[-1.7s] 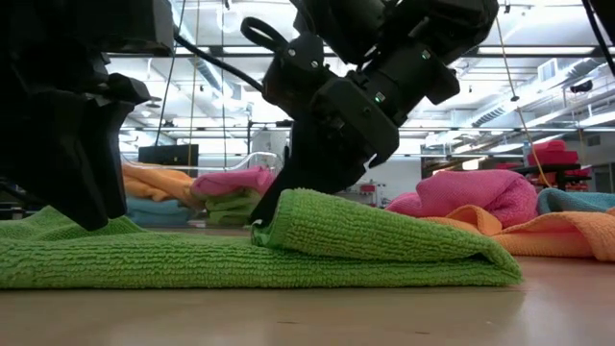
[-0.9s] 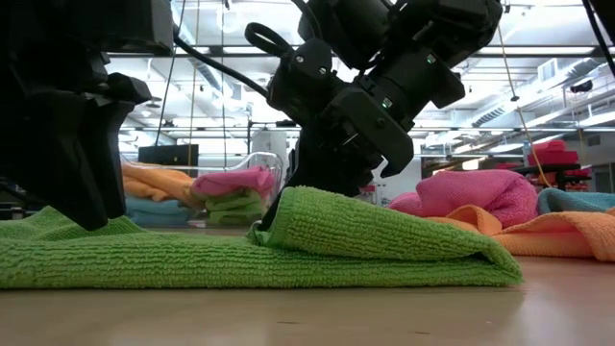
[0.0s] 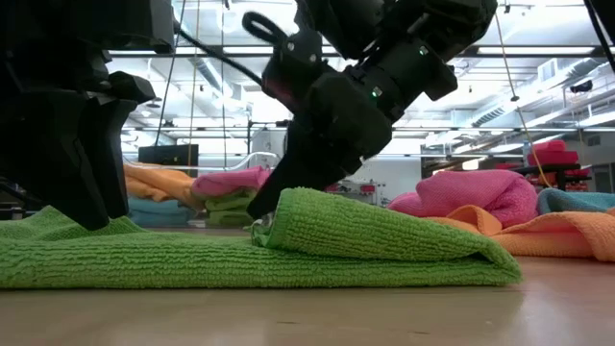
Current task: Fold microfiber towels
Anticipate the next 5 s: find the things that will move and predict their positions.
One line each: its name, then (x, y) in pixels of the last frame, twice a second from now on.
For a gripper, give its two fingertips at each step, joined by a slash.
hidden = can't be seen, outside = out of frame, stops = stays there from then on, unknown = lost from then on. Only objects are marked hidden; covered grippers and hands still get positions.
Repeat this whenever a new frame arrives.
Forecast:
green microfiber towel: (261, 246) (261, 246) (261, 244) (260, 244) (261, 246) (264, 246) (268, 247) (273, 247) stops
robot's left gripper: (124, 214)/(106, 223) (124, 214)/(106, 223) (124, 214)/(106, 223) (124, 214)/(106, 223) (124, 214)/(106, 223) (120, 214)/(101, 223) (139, 207)/(122, 215) (153, 202)/(138, 208) (154, 201)/(139, 208) (222, 155)/(217, 159) (309, 123)/(313, 123)
robot's right gripper: (249, 212)/(249, 212) (248, 216)/(248, 218) (270, 242)/(268, 240) (266, 235)/(266, 235) (263, 229)/(264, 231) (272, 236)/(276, 241) (273, 222)/(287, 240) (299, 172)/(307, 193) (319, 147)/(314, 164) (334, 144)/(325, 160) (374, 174)/(359, 182)

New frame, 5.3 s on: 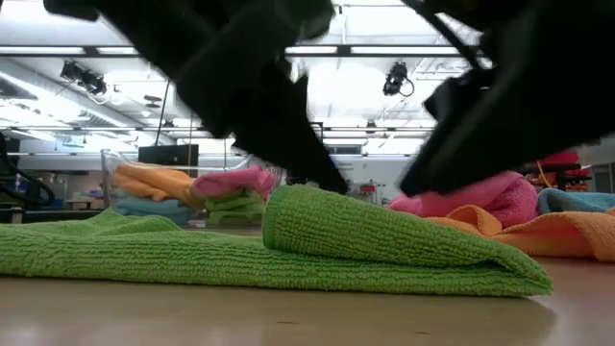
green microfiber towel: (274, 247) (274, 248) (270, 250) (266, 251) (270, 251) (299, 248) (329, 254) (358, 259) (393, 249) (417, 243) (406, 231)
robot's left gripper: (338, 180)/(344, 183) (321, 230)/(322, 237) (299, 241)/(297, 250) (297, 242)/(295, 251) (296, 242)/(294, 251) (313, 223)/(310, 231) (281, 203)/(271, 209) (185, 211)/(168, 217) (196, 203)/(183, 209) (197, 205)/(187, 209) (207, 203)/(199, 207)
robot's right gripper: (423, 194)/(397, 195) (494, 248)/(436, 213) (485, 256)/(416, 197) (423, 281)/(363, 222) (400, 272)/(385, 260) (451, 225)/(436, 214) (518, 152)/(497, 146) outside outside (566, 66)/(537, 71) (433, 99)/(412, 100)

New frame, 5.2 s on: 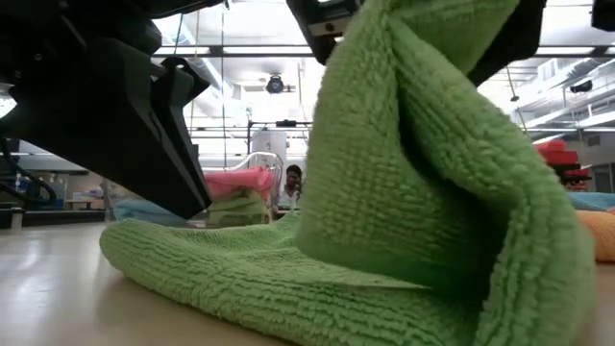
green microfiber towel: (394, 221) (394, 221) (370, 221) (365, 226) (344, 231) (324, 235) (303, 240) (358, 238) (413, 235) (413, 253) (402, 275)
robot's left gripper: (207, 203)/(199, 207) (223, 189)/(216, 192) (287, 110)/(281, 101) (227, 156)/(206, 148) (55, 240)/(32, 244) (86, 241)/(79, 244) (109, 236)/(103, 238) (123, 215)/(116, 218) (205, 183)/(202, 184) (265, 248)/(265, 249) (259, 251)/(259, 252)
robot's right gripper: (426, 123)/(405, 123) (458, 82)/(434, 86) (392, 108)/(376, 110) (392, 110)/(373, 113) (344, 166)/(328, 166) (315, 213)/(302, 211) (310, 176)/(298, 175) (473, 130)/(445, 133) outside/(604, 147) outside outside

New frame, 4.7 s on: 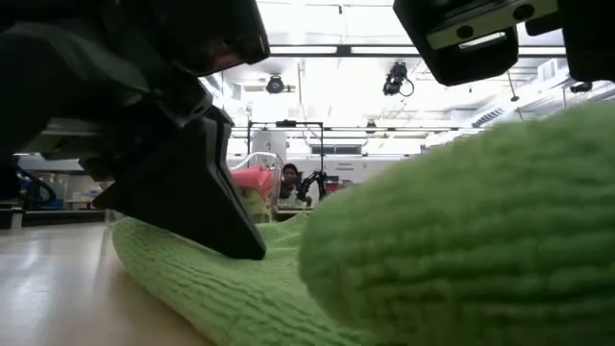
green microfiber towel: (413, 259) (394, 281) (344, 273) (293, 266) (277, 264) stops
robot's left gripper: (261, 250)/(261, 251) (260, 251)/(259, 253) (229, 253)/(228, 255) (177, 240)/(176, 241) (120, 209)/(118, 211) (93, 182)/(50, 211) (102, 213)/(66, 243) (122, 227)/(101, 246) (110, 230)/(99, 241) (81, 212)/(42, 246) (43, 218)/(2, 247)
robot's right gripper: outside outside outside/(501, 195) (524, 194)/(443, 182) (491, 164)/(424, 155) (420, 185)/(375, 171) (412, 171)/(372, 158) (396, 109)/(375, 108) (329, 133)/(329, 143) (226, 182)/(238, 189) (213, 182)/(233, 191)

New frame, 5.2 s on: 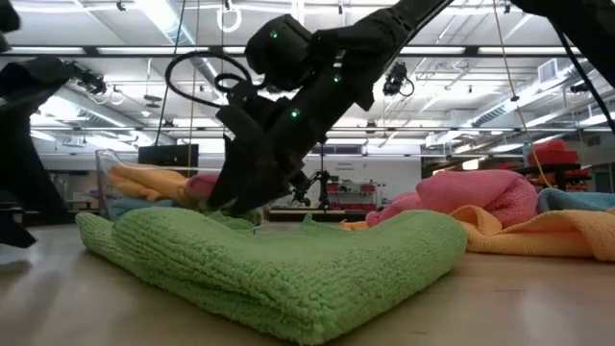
green microfiber towel: (280, 264) (280, 264) (282, 264) (274, 256) (260, 241) (256, 221) (266, 221) (279, 230) (299, 227) (303, 228) (307, 229)
robot's left gripper: (61, 218)/(28, 243) (68, 218)/(39, 241) (67, 216)/(40, 237) (21, 150)/outside (20, 120)/outside (91, 145)/(83, 150) (79, 103)/(73, 103) (79, 103)/(74, 103) (78, 102)/(74, 102) (70, 105)/(68, 105) (69, 106)/(68, 106)
robot's right gripper: (210, 202)/(232, 209) (210, 226)/(234, 228) (215, 237)/(225, 237) (221, 222)/(222, 222) (210, 174)/(210, 173) (224, 114)/(224, 113) (263, 148)/(262, 148) (308, 175)/(307, 174) (353, 213)/(352, 213) (372, 220)/(370, 220) (384, 215)/(369, 213)

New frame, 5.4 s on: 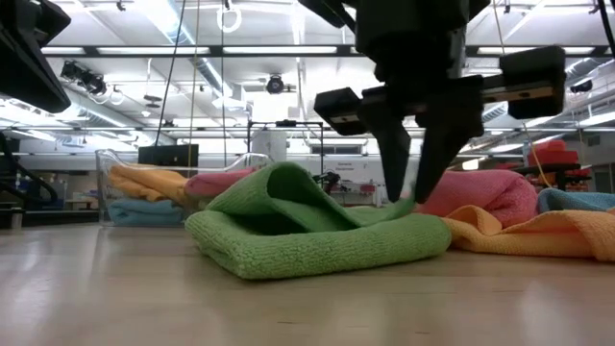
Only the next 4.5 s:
green microfiber towel: (310, 230) (310, 230) (310, 230) (310, 230) (310, 230) (309, 229) (300, 210) (306, 227) (318, 238) (327, 243)
robot's left gripper: (66, 108)/(63, 108) (66, 107)/(61, 107) (67, 107)/(65, 107) (69, 110)/(66, 110) (82, 109)/(80, 109) (91, 101)/(89, 99) stops
robot's right gripper: (418, 201)/(393, 199) (400, 170)/(372, 169) (304, 117)/(275, 108) (248, 174)/(233, 134) (255, 204)/(244, 157) (260, 203)/(257, 182) (248, 142)/(248, 142) (294, 182)/(291, 181) (376, 241)/(342, 229) (472, 206)/(399, 202)

